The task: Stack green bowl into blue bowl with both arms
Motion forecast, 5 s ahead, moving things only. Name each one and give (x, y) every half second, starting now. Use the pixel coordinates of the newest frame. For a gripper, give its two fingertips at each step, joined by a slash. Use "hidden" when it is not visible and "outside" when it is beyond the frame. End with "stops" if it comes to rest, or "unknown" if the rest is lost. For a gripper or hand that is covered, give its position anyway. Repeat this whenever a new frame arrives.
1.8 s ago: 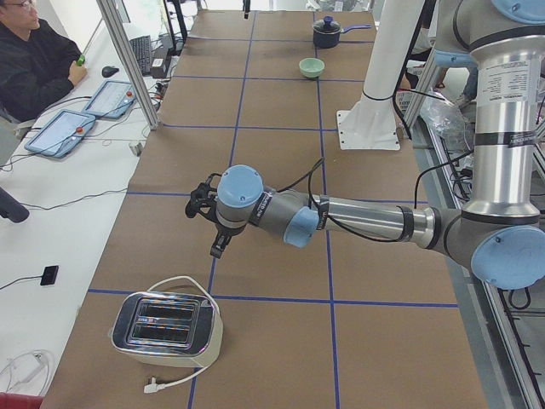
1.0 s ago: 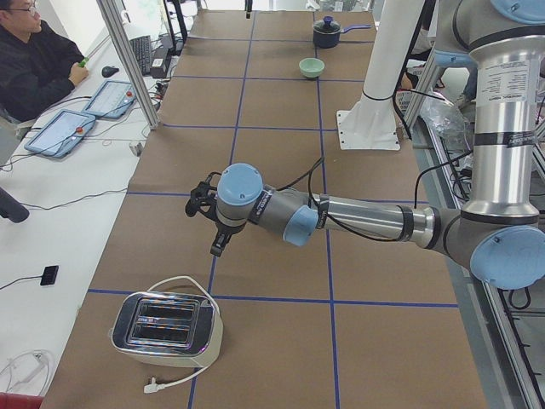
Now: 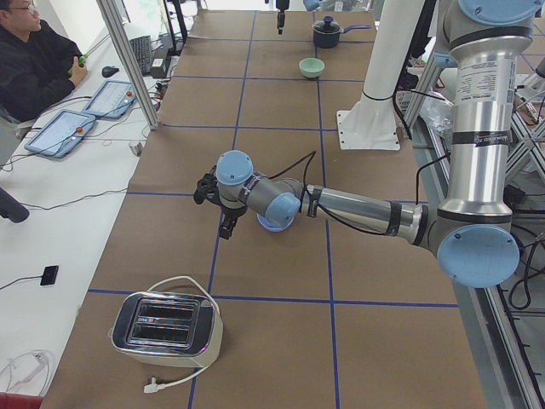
green bowl: (312, 67) (312, 67) (312, 67) (312, 67) (312, 67) (312, 67) (312, 67) (311, 67) (309, 67) (299, 64) (284, 60)
blue bowl: (275, 218) (275, 218) (275, 218) (275, 218) (275, 218) (275, 218) (275, 218) (275, 218) (274, 216) (272, 196) (268, 163)
left gripper: (221, 237)/(227, 239) (230, 234)/(235, 236) (238, 231)/(243, 233) (245, 233)/(250, 235) (251, 236)/(256, 238) (257, 240)/(263, 242) (258, 239)/(264, 241) (259, 237)/(264, 239) (261, 233)/(265, 235) (261, 211)/(265, 213) (259, 176)/(264, 178)
right gripper: (279, 34)/(282, 32) (286, 44)/(288, 42) (293, 53)/(295, 51) (299, 57)/(301, 54) (306, 60)/(307, 57) (312, 62)/(313, 59) (312, 63)/(313, 59) (311, 63)/(312, 59) (308, 62)/(309, 59) (298, 59)/(299, 57) (283, 56)/(285, 53)

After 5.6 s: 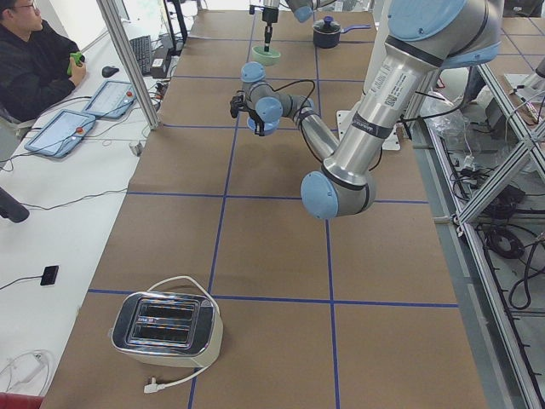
green bowl: (266, 55) (259, 58) (255, 63) (260, 72) (265, 81) (269, 90) (272, 100) (275, 111) (274, 112) stops
left gripper: (258, 134)/(262, 135) (264, 132)/(267, 133) (264, 132)/(268, 133) (254, 135)/(258, 136) (244, 138)/(249, 140) (236, 145)/(241, 147) (230, 164)/(236, 167) (225, 184)/(232, 186) (225, 186)/(232, 189) stops
right gripper: (266, 51)/(267, 49) (260, 54)/(262, 52) (257, 59)/(259, 57) (261, 68)/(262, 66) (265, 77)/(266, 74) (268, 86)/(269, 83) (271, 95)/(272, 93) (274, 105)/(276, 103) stops

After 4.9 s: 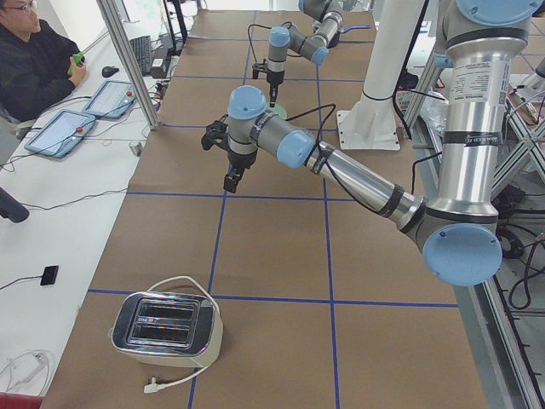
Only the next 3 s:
left gripper: (227, 190)/(233, 193) (226, 191)/(233, 193) (223, 194)/(231, 197) (216, 204)/(223, 207) (208, 223)/(215, 226) (205, 246)/(212, 249) (207, 268)/(215, 271)
right gripper: (272, 107)/(273, 105) (270, 108)/(272, 105) (264, 102)/(266, 99) (248, 81)/(249, 78) (238, 49)/(240, 46) (239, 24)/(241, 21) (248, 11)/(250, 10)

